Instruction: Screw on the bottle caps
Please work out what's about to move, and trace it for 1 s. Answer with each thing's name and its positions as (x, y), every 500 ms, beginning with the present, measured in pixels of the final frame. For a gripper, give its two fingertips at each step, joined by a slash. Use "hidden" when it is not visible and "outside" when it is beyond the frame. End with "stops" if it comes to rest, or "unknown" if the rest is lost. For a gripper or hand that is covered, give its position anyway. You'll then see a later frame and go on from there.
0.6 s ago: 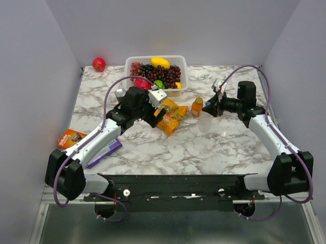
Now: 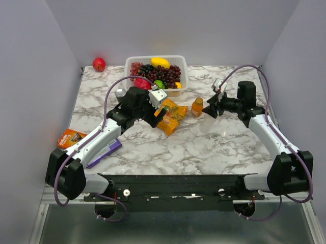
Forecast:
robot's right gripper: (202, 110)/(207, 102) (202, 110)/(207, 101) (207, 87)/(220, 75)

